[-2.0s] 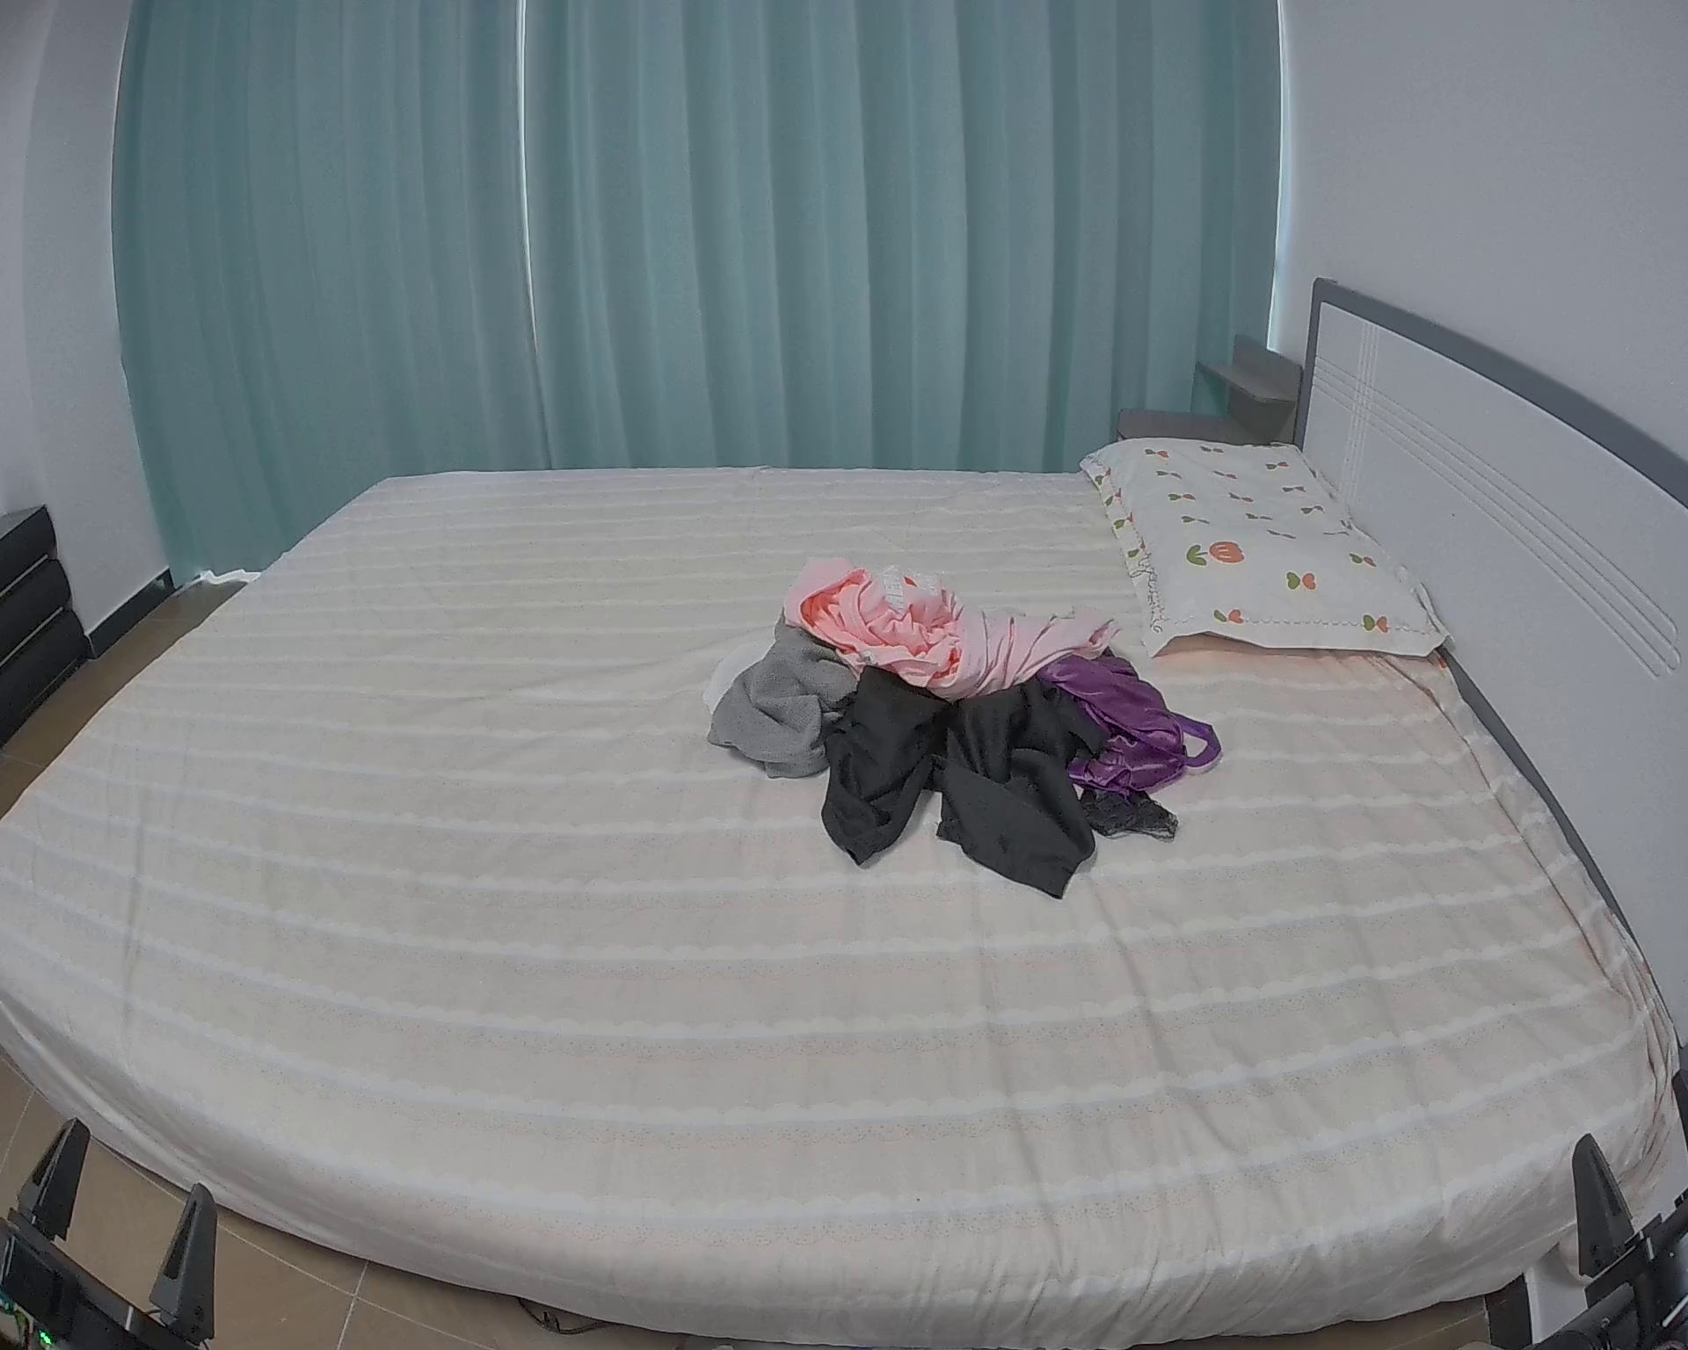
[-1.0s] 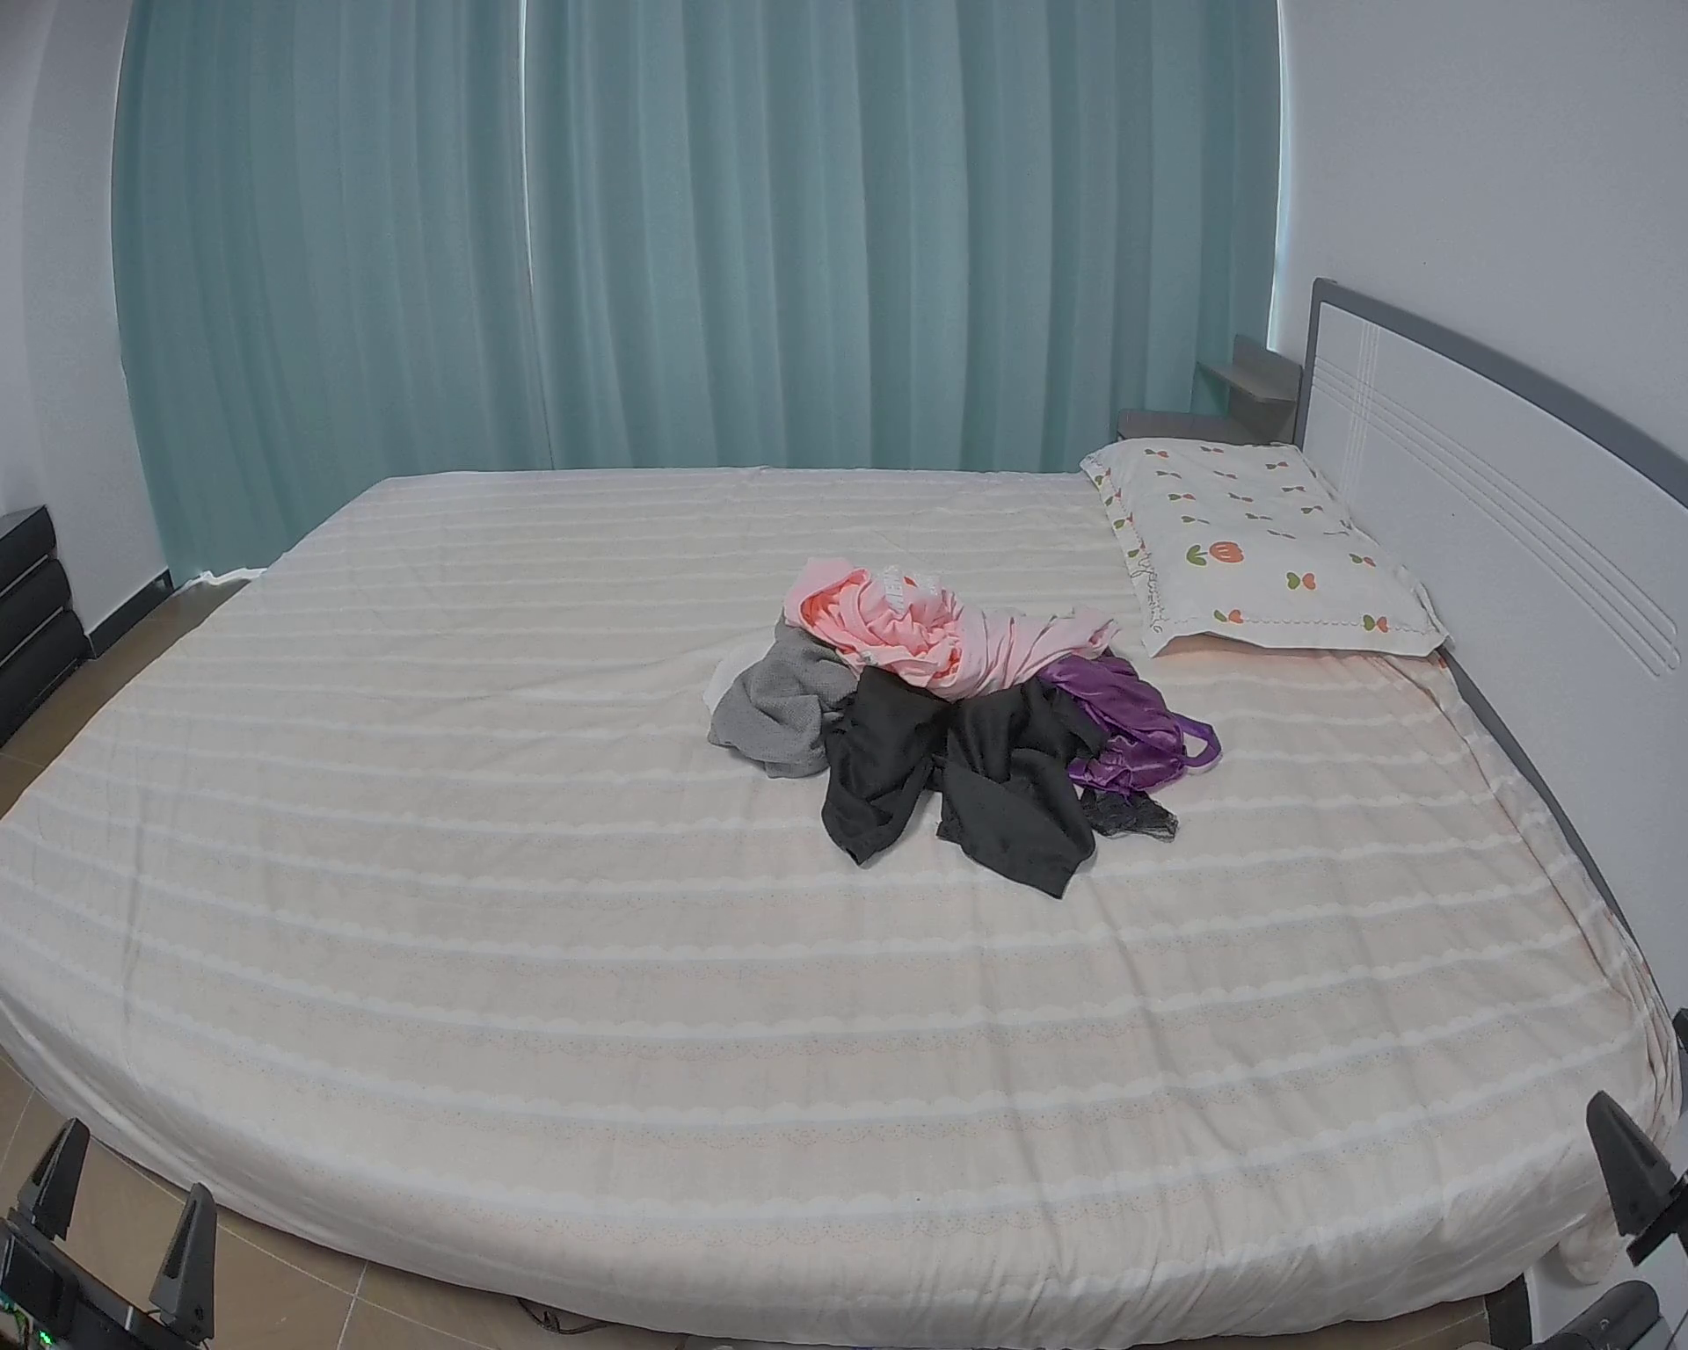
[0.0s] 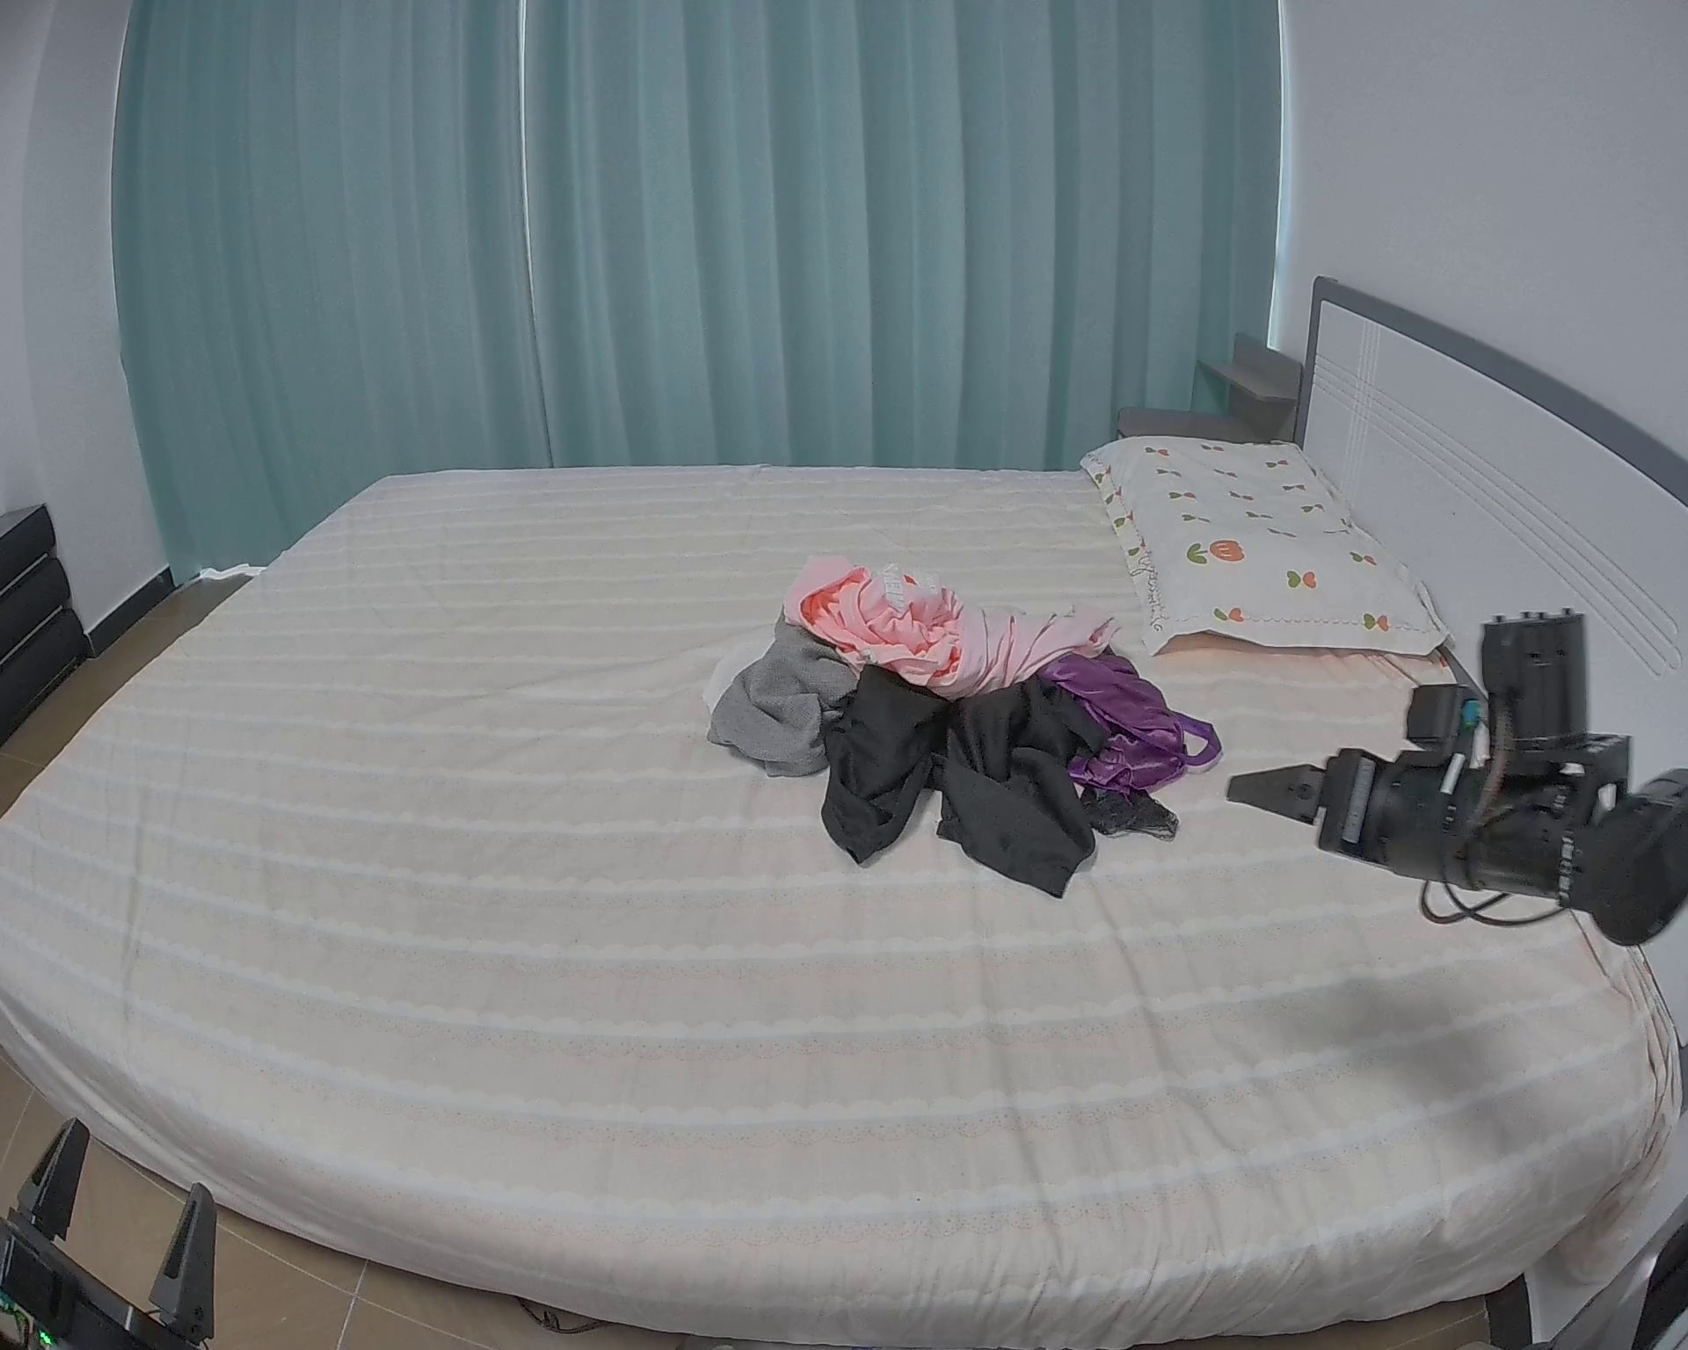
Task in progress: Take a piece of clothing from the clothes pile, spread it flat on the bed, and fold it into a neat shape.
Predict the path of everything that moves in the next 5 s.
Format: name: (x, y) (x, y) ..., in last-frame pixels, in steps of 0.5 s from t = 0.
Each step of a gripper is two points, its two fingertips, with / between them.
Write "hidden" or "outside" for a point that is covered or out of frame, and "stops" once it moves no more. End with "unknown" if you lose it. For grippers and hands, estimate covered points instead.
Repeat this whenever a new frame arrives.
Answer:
black T-shirt: (965, 770) (965, 770) (965, 770) (965, 770) (965, 770) (967, 775) (983, 796) (1034, 808) (1085, 821) (1125, 834) (1117, 853)
robot's left gripper: (82, 1124)/(199, 1187) (82, 1124)/(199, 1187) (82, 1124)/(199, 1187) (82, 1124)/(199, 1187) (82, 1124)/(199, 1187) (82, 1124)/(199, 1187) (82, 1124)/(199, 1187) (82, 1124)/(199, 1187) (83, 1123)/(202, 1190) (98, 1124)/(225, 1211) (72, 1063)/(169, 1147)
robot's right gripper: (1235, 791)/(1330, 824) (1067, 783)/(1153, 837) (1017, 834)/(1097, 887) (1002, 825)/(1079, 875) (1028, 842)/(1045, 853) (1040, 854)/(1044, 857) (1083, 871)/(1088, 875) (1169, 745)/(1173, 750) (1248, 494)/(1249, 502) (1258, 548)/(1259, 554) (1241, 576)/(1242, 583)

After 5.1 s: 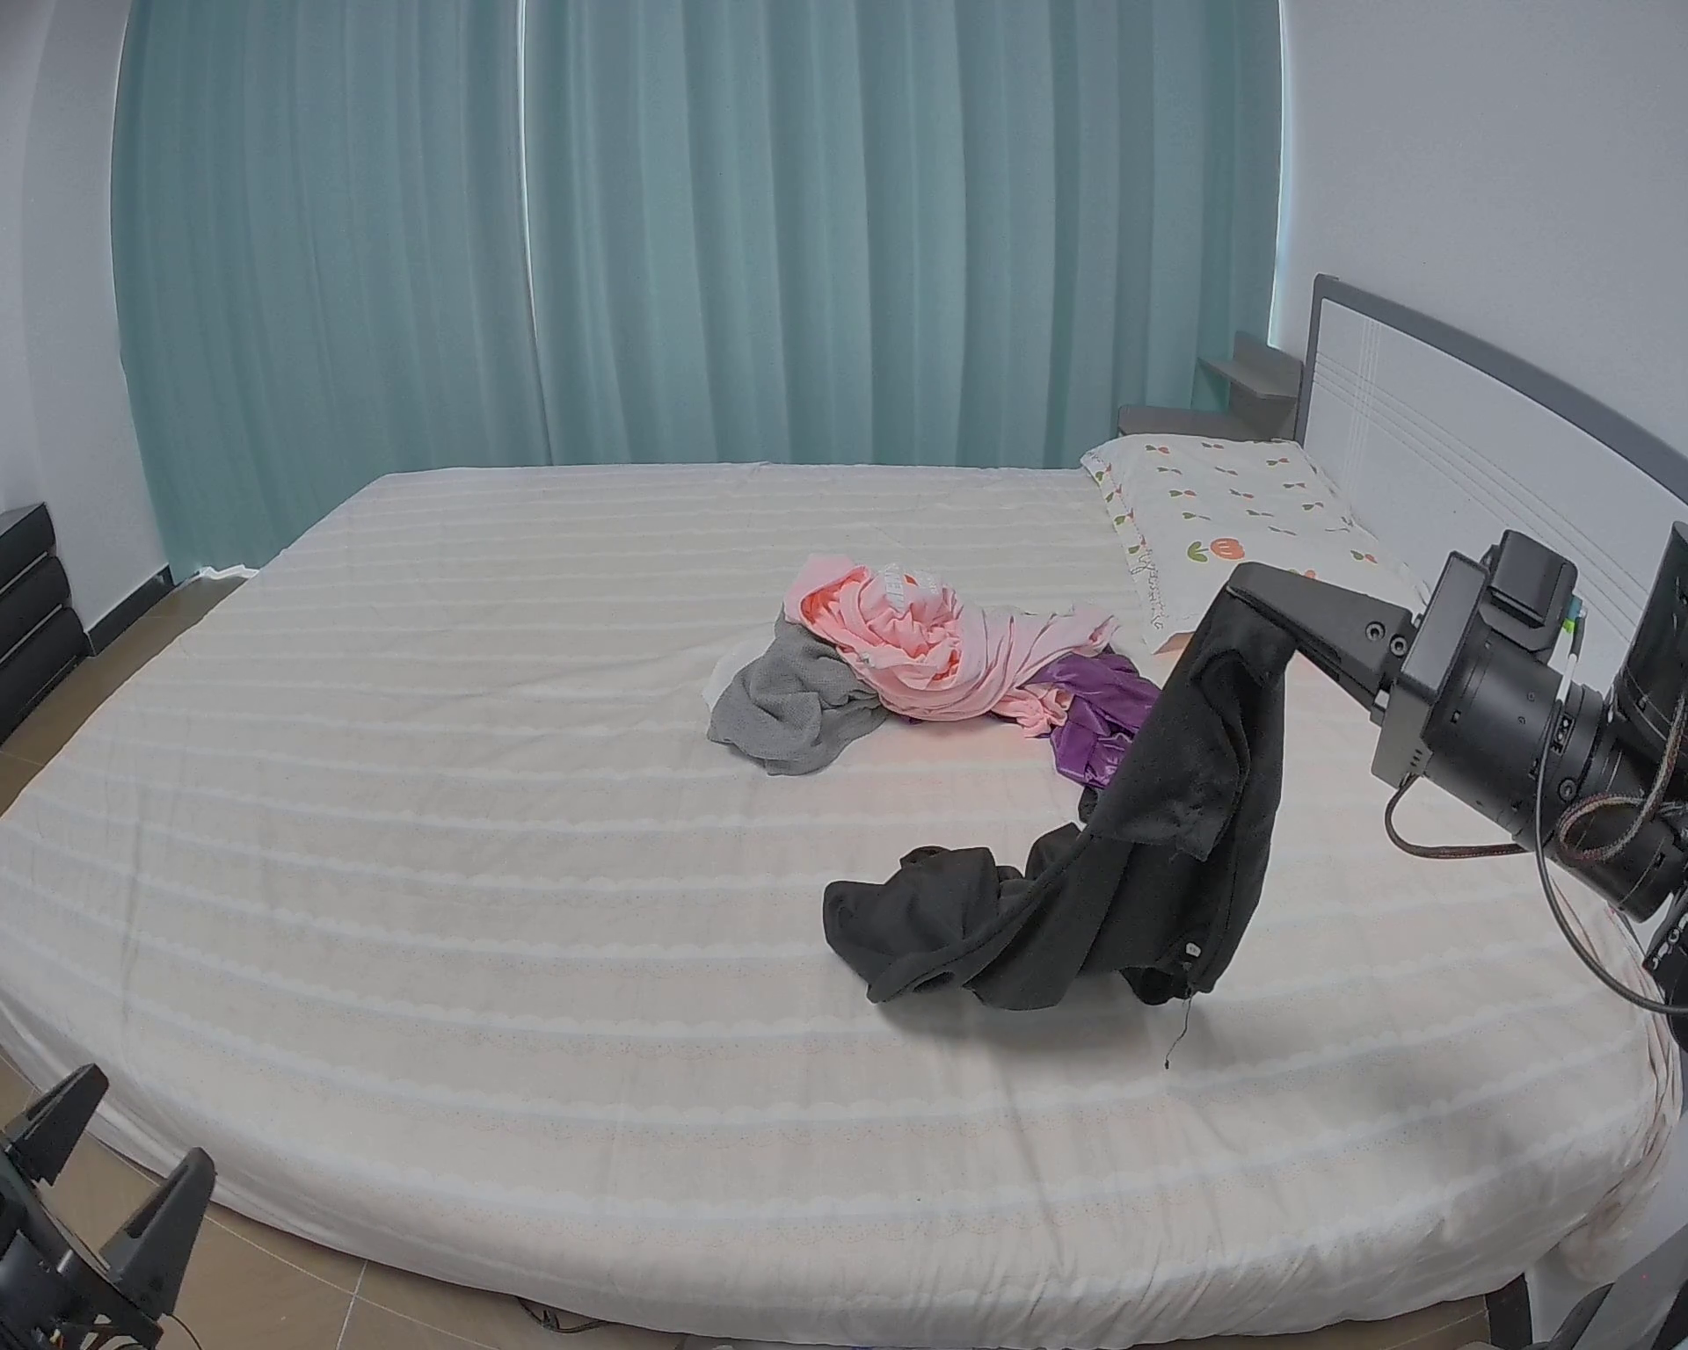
black T-shirt: (1116, 857) (1113, 870) (1115, 859) (1114, 846) (1118, 830) (1126, 812) (1114, 813) (1071, 841) (974, 816) (945, 943) (931, 954)
robot's left gripper: (98, 1070)/(197, 1152) (227, 1054)/(335, 1120) (430, 1026)/(554, 1055) (683, 1022)/(816, 1029) (786, 1006)/(910, 1013) (795, 950)/(905, 954) (781, 887)/(787, 887) (674, 739)/(681, 736) (551, 620)/(557, 616) (575, 878)/(581, 874) (578, 913)/(585, 909)
robot's right gripper: (1238, 580)/(1240, 586) (1237, 599)/(1240, 605) (1239, 578)/(1242, 584) (1236, 560)/(1239, 566) (1236, 526)/(1238, 533) (1254, 512)/(1256, 519) (1276, 495)/(1279, 502) (1272, 479)/(1275, 485) (1294, 469)/(1297, 475) (1252, 737)/(1256, 742) (1240, 794)/(1244, 798)

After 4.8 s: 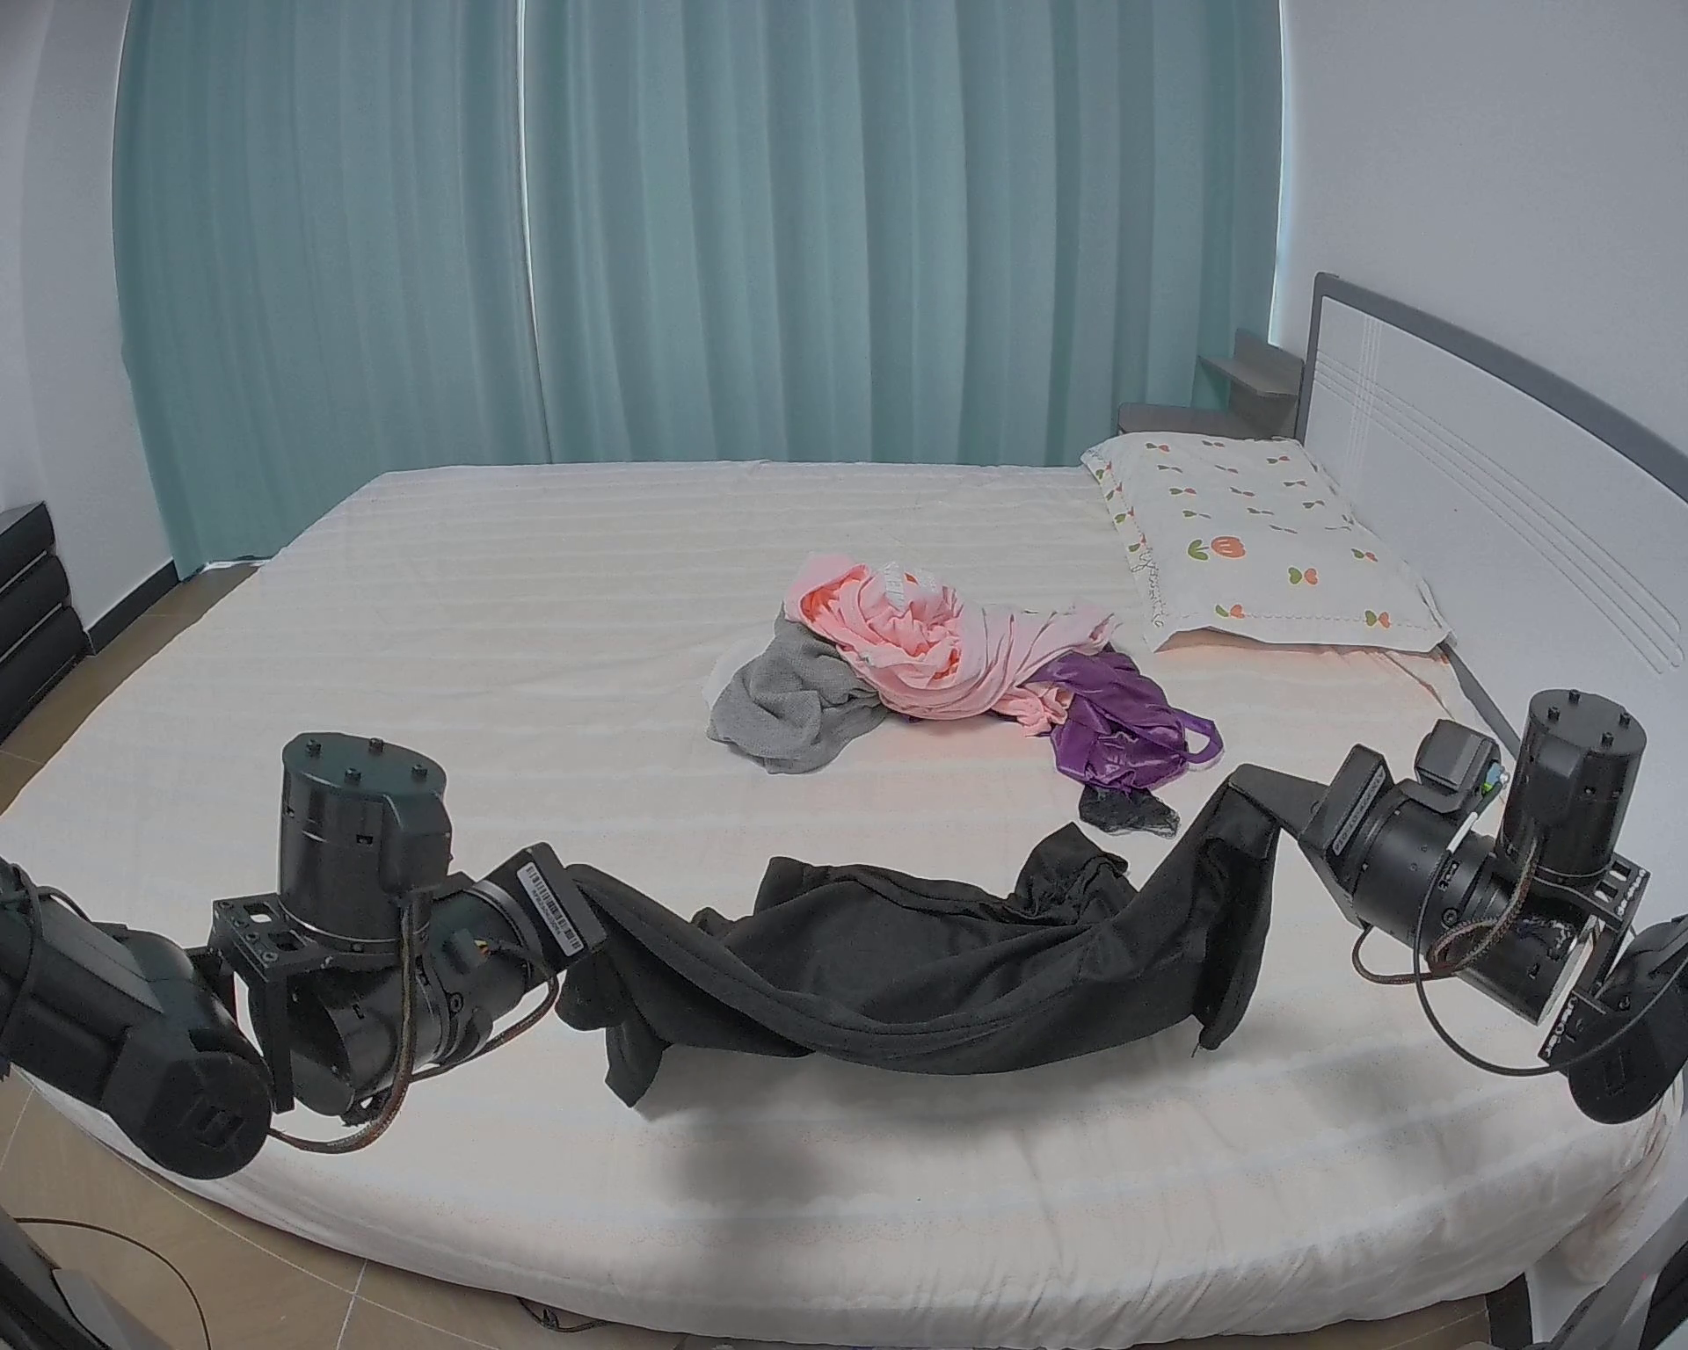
black T-shirt: (931, 965) (931, 941) (932, 928) (962, 931) (991, 935) (1012, 945) (1034, 954) (1038, 964) (1036, 961) (993, 920) (931, 817)
robot's left gripper: (575, 898)/(582, 894) (586, 911)/(593, 907) (588, 881)/(594, 876) (587, 878)/(594, 872) (587, 880)/(594, 875) (586, 880)/(592, 875) (587, 880)/(593, 876) (585, 890)/(591, 885) (569, 897)/(575, 893) (496, 874)/(502, 870) (400, 615)/(406, 607)
robot's right gripper: (1239, 779)/(1243, 784) (1243, 793)/(1246, 798) (1241, 795)/(1245, 800) (1244, 792)/(1247, 796) (1246, 765)/(1249, 769) (1245, 763)/(1248, 767) (1245, 761)/(1249, 765) (1245, 764)/(1248, 769) (1283, 759)/(1286, 764) (1423, 679)/(1424, 685) (1537, 399)/(1539, 407)

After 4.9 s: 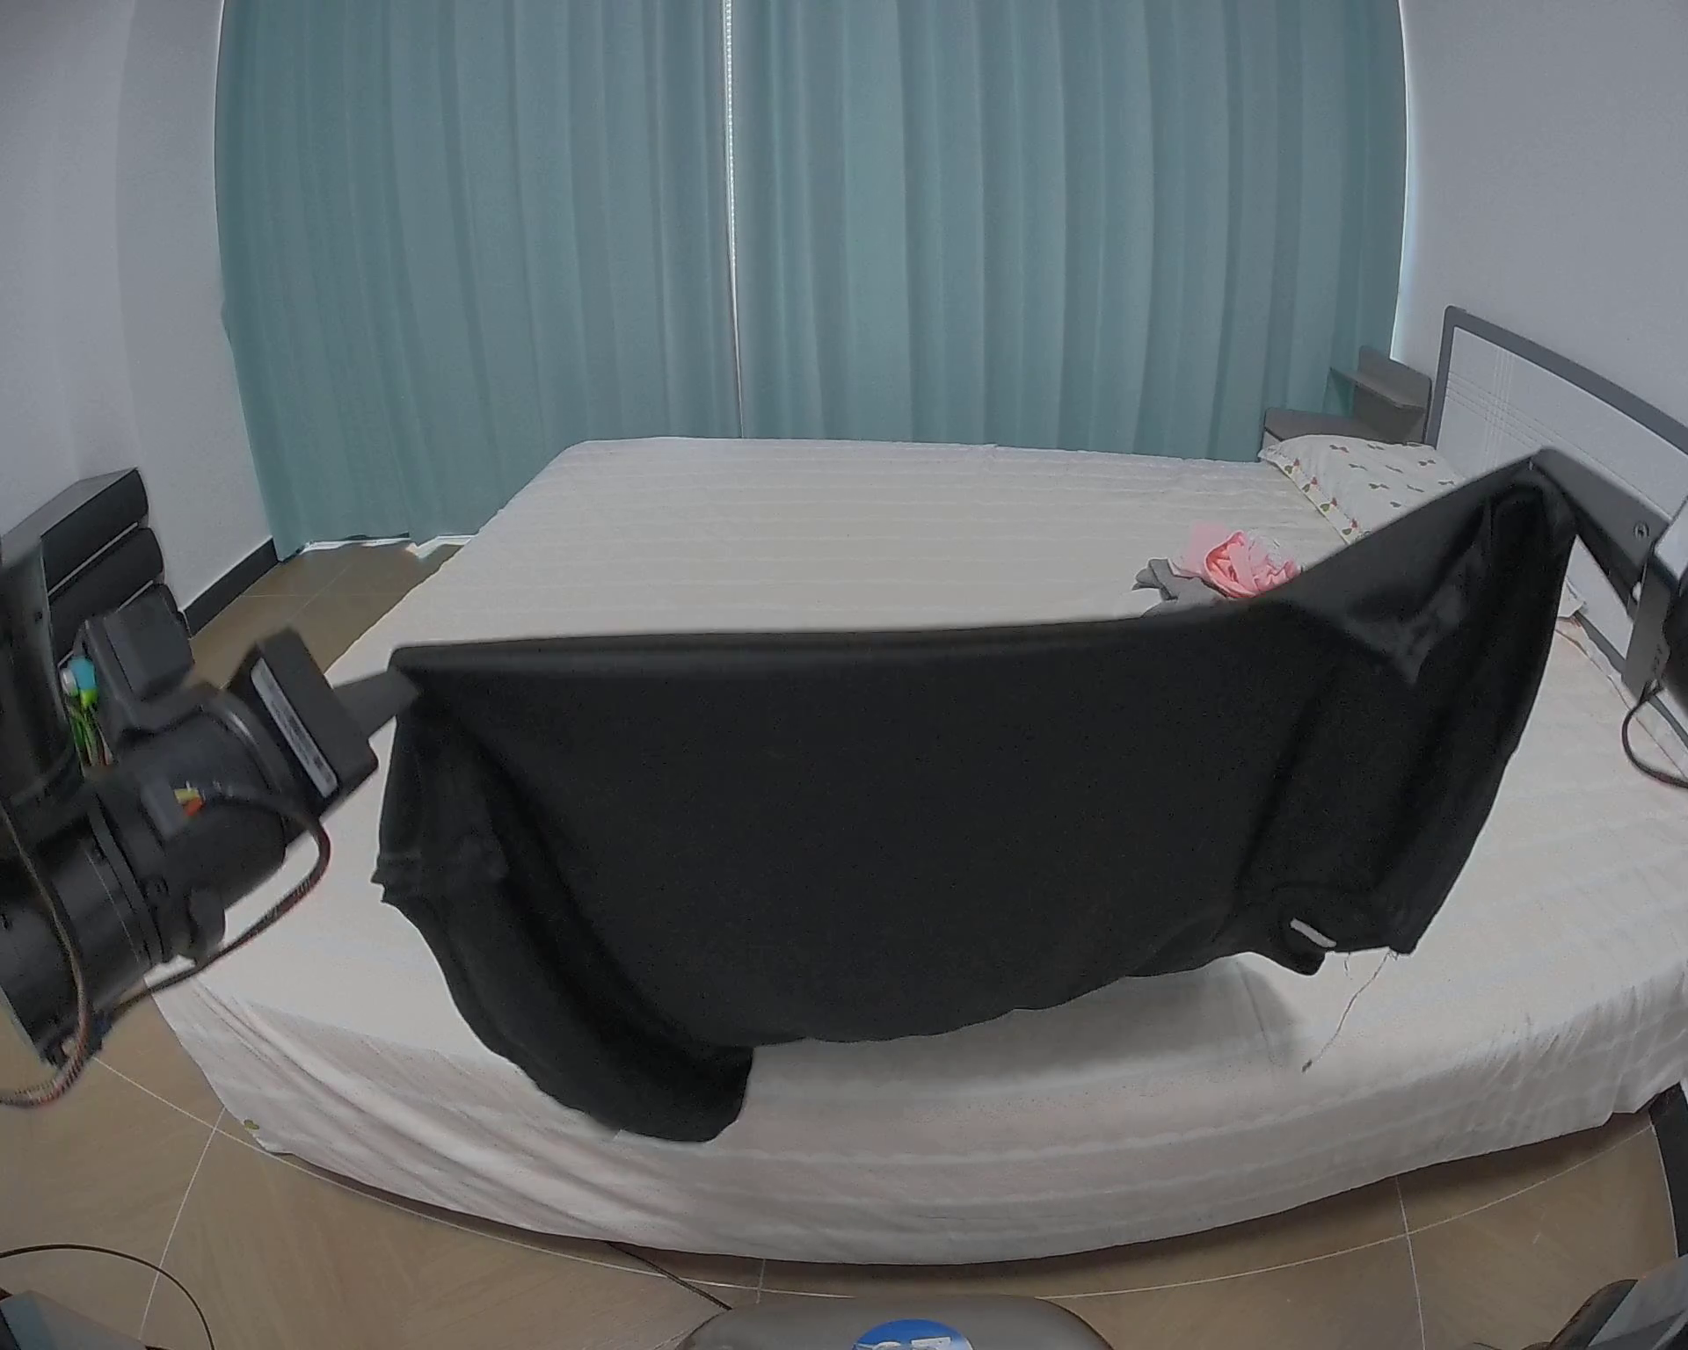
black T-shirt: (934, 825) (920, 786) (916, 850) (912, 914) (907, 964) (900, 993) (897, 1005) (897, 1005) (897, 996) (894, 957) (881, 952)
robot's left gripper: (402, 676)/(408, 669) (488, 491)/(496, 484) (558, 582)/(564, 576) (614, 684)/(619, 680) (611, 783)/(671, 734) (551, 779)/(625, 705) (538, 885)/(619, 817) (484, 971)/(573, 897) (482, 1016)/(568, 933) (489, 1048)/(570, 959) (497, 1052)/(579, 964)
robot's right gripper: (1541, 454)/(1542, 461) (1454, 341)/(1457, 349) (1334, 412)/(1337, 418) (1231, 546)/(1235, 551) (1147, 636)/(1198, 685) (1191, 622)/(1255, 692) (1176, 728)/(1241, 795) (1189, 839)/(1255, 908) (1224, 888)/(1286, 960) (1220, 915)/(1283, 985) (1216, 924)/(1280, 992)

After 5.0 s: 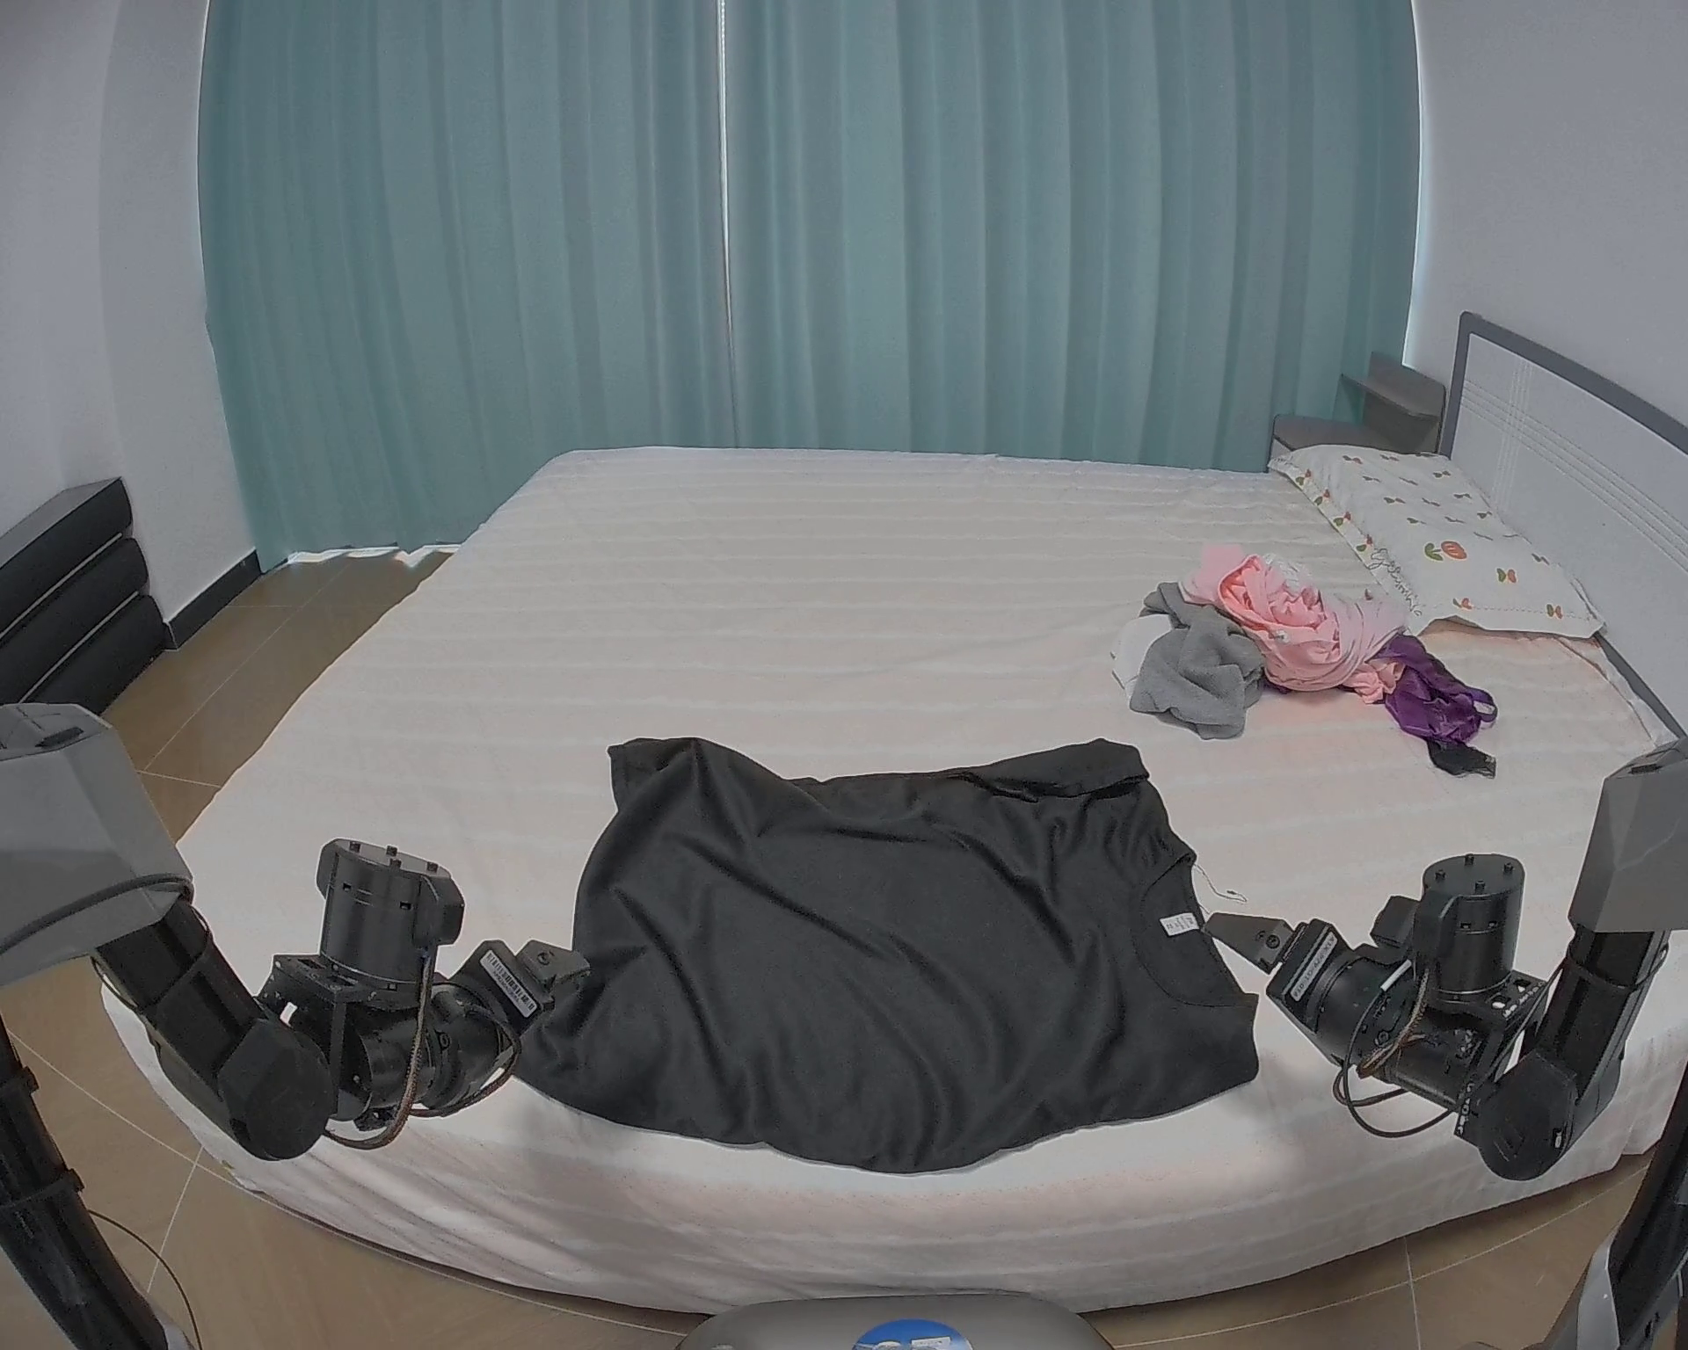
black T-shirt: (881, 952) (844, 965) (844, 967) (844, 968) (844, 969) (844, 970) (844, 970) (838, 964) (824, 945) (812, 928) (812, 928)
robot's left gripper: (497, 1052)/(579, 964) (465, 1094)/(551, 1020) (438, 1082)/(520, 1012) (425, 1077)/(487, 1024) (431, 1083)/(436, 1080) (388, 1119)/(394, 1117) (385, 1117)/(391, 1116) (389, 1092)/(395, 1090) (396, 1065)/(401, 1062) stops
robot's right gripper: (1216, 924)/(1280, 992) (1212, 934)/(1277, 1001) (1208, 943)/(1273, 1009) (1203, 947)/(1270, 1013) (1201, 968)/(1269, 1031) (1191, 1011)/(1263, 1068) (1160, 1039)/(1233, 1082) (1186, 1005)/(1190, 1008) (1151, 880)/(1156, 883) (1104, 818)/(1136, 844) (1083, 855)/(1160, 915)

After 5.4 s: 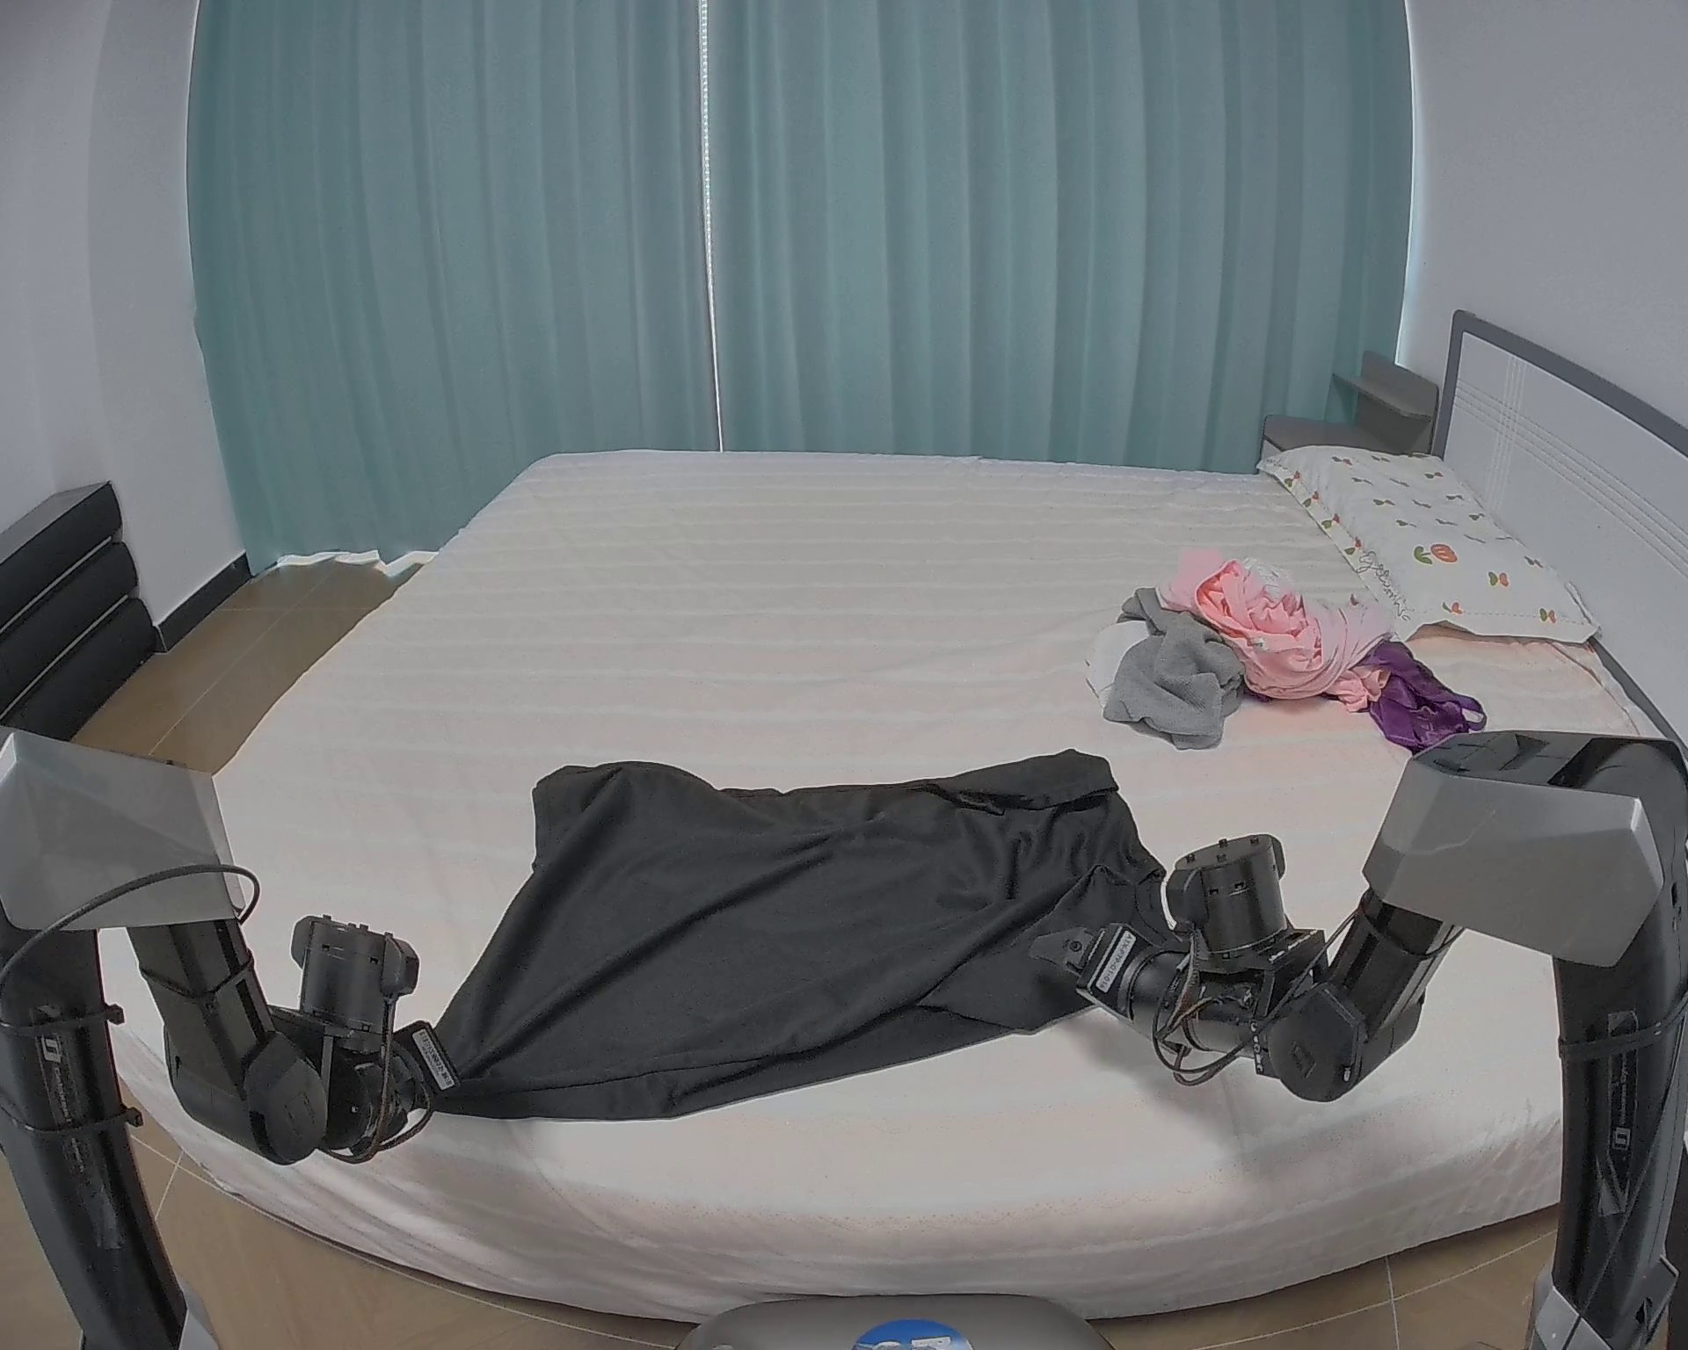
black T-shirt: (812, 928) (812, 928) (812, 928) (812, 929) (813, 935) (820, 956) (831, 977) stops
robot's left gripper: (403, 1072)/(408, 1069) (403, 1071)/(408, 1069) (403, 1074)/(408, 1072) (404, 1075)/(410, 1073) (403, 1080)/(409, 1078) (399, 1100)/(405, 1098) stops
robot's right gripper: (1041, 948)/(1124, 1006) (1064, 975)/(1083, 989) (1074, 980)/(1086, 987) (1040, 952)/(1102, 991) (1092, 981)/(1097, 984) (1159, 1026)/(1164, 1029) (1103, 1047)/(1194, 1092) (1145, 1124)/(1150, 1127) (1115, 1126)/(1212, 1152) (1152, 1125)/(1158, 1126) (1207, 1121)/(1212, 1123)

